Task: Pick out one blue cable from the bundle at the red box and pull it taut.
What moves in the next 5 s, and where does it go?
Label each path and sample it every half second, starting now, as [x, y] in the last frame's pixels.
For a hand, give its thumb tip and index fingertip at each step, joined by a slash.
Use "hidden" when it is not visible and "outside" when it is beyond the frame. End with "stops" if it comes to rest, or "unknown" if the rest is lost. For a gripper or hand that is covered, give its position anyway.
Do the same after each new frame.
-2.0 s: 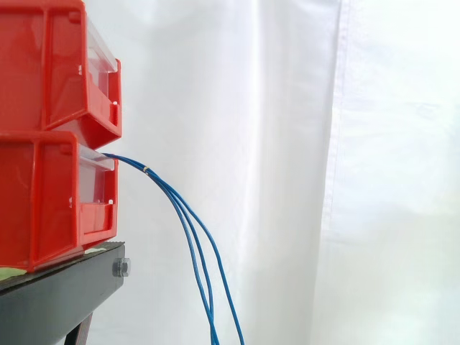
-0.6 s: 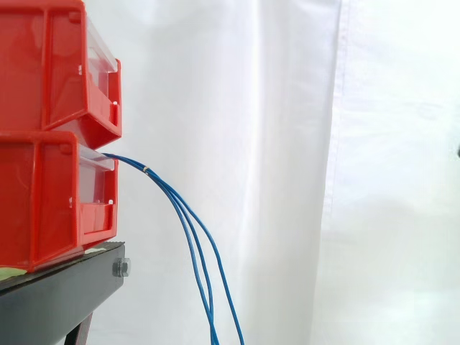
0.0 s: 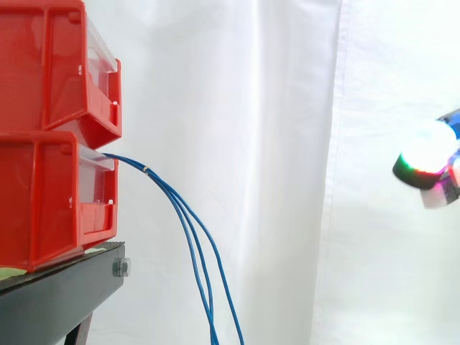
five-fingered robot hand: [459, 75]/[415, 145] [459, 79]/[392, 149] [432, 92]/[360, 163] [405, 105]/[329, 176] [382, 118]/[306, 188] [361, 132]/[289, 199] [340, 146]/[272, 211] [303, 167]/[234, 231] [261, 191]/[189, 254] [220, 214]/[145, 276] [206, 204]/[130, 268]

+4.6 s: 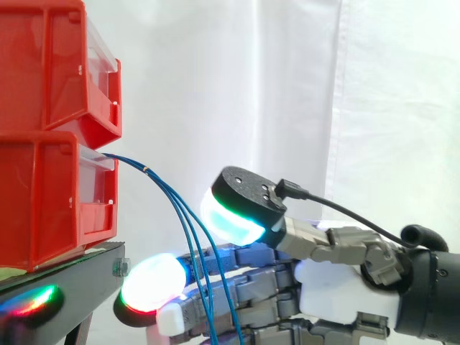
blue cable: [195, 231] [195, 230] [195, 228] [194, 226] [194, 229] [195, 231] [195, 231] [195, 231] [200, 231] [204, 230] [209, 222]
blue cable: [206, 230] [206, 229] [205, 227] [205, 226] [204, 228] [204, 230] [203, 231] [203, 231] [205, 231] [206, 230] [211, 221]
blue cable: [188, 234] [187, 232] [187, 230] [187, 229] [187, 231] [187, 233] [187, 234] [187, 234] [192, 233] [196, 232] [200, 224]
five-fingered robot hand: [211, 218]/[137, 281] [205, 201]/[128, 265] [198, 183]/[120, 248] [191, 165]/[112, 232] [194, 178]/[115, 245] [196, 190]/[119, 257] [201, 190]/[126, 257] [207, 189]/[136, 259] [215, 184]/[147, 259] [216, 164]/[147, 238] [209, 143]/[144, 208]

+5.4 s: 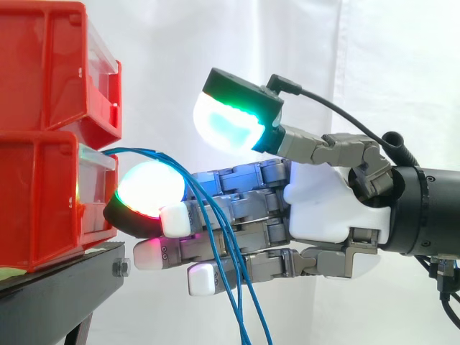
blue cable: [216, 211] [225, 211] [219, 211] [226, 207] [233, 203] [236, 196] [240, 194] [241, 182] [249, 177] [260, 175] [261, 173]
blue cable: [219, 209] [231, 211] [222, 212] [229, 208] [235, 205] [238, 198] [244, 200] [238, 187] [246, 180] [258, 175] [258, 175]
blue cable: [206, 215] [217, 214] [211, 214] [221, 211] [232, 207] [237, 201] [241, 200] [235, 186] [243, 181] [254, 179] [255, 178]
five-fingered robot hand: [203, 128]/[144, 183] [203, 157]/[162, 184] [206, 151]/[159, 189] [208, 154]/[166, 183] [211, 156]/[173, 177] [214, 156]/[180, 171] [219, 158]/[184, 168] [226, 152]/[194, 156] [234, 148]/[193, 152] [241, 145]/[190, 152] [226, 134]/[191, 152]

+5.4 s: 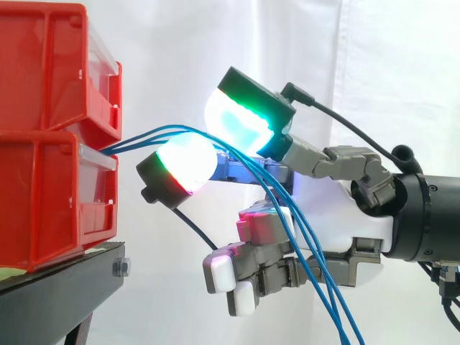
blue cable: [262, 172] [257, 205] [262, 203] [264, 198] [263, 194] [257, 197] [251, 204] [252, 204] [249, 207] [249, 206] [256, 209]
blue cable: [259, 175] [258, 211] [244, 231] [200, 219] [190, 216] stops
blue cable: [257, 178] [230, 208] [216, 216] [189, 219] [185, 219] [186, 219] [187, 219] [187, 219] [187, 220] [187, 220] [183, 220]
five-fingered robot hand: [214, 126]/[193, 153] [227, 175]/[195, 190] [245, 217]/[204, 203] [264, 221]/[217, 202] [245, 175]/[212, 196] [226, 154]/[205, 199] [223, 172]/[202, 208] [221, 171]/[204, 206] [220, 177]/[203, 210] [217, 160]/[199, 216] [218, 169]/[200, 216]

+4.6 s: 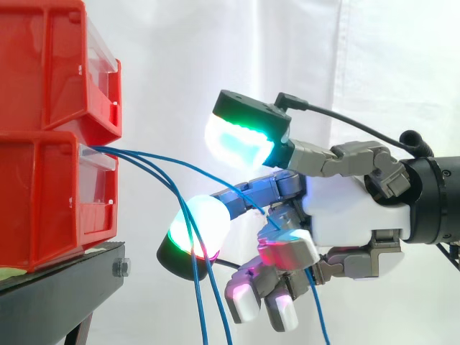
blue cable: [252, 203] [257, 210] [260, 214] [262, 213] [271, 201] [292, 174] [292, 174] [289, 177] stops
blue cable: [190, 218] [186, 218] [183, 218] [179, 218] [166, 218] [168, 218] [170, 218] stops
blue cable: [187, 220] [182, 220] [178, 220] [174, 220] [163, 221] [165, 221] [166, 221] stops
five-fingered robot hand: [215, 147]/[199, 216] [219, 174]/[200, 215] [221, 186]/[202, 214] [225, 187]/[204, 213] [238, 176]/[215, 204] [254, 147]/[234, 176] [252, 125]/[241, 187] [248, 132]/[238, 188] [243, 153]/[228, 182] [245, 150]/[228, 180] [246, 147]/[227, 178]

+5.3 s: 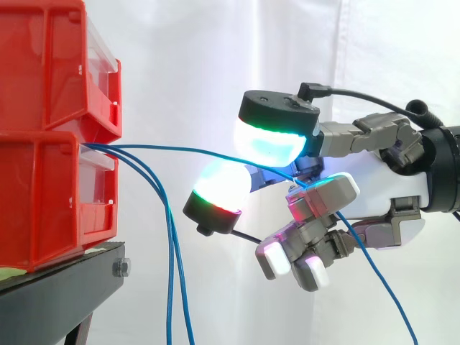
blue cable: [287, 177] [294, 178] [301, 183] [297, 181] [279, 160] [276, 167] [279, 154] [280, 143] stops
blue cable: [172, 218] [173, 217] [175, 217] [186, 211] [206, 197] [219, 185] [217, 184] stops
blue cable: [169, 221] [169, 220] [171, 219] [183, 213] [202, 201] [213, 193] [211, 191] stops
five-fingered robot hand: [247, 146]/[226, 177] [250, 151]/[229, 177] [257, 160]/[235, 182] [286, 168]/[263, 191] [323, 162]/[302, 186] [349, 176]/[327, 199] [342, 161]/[321, 184] [337, 149]/[315, 172] stops

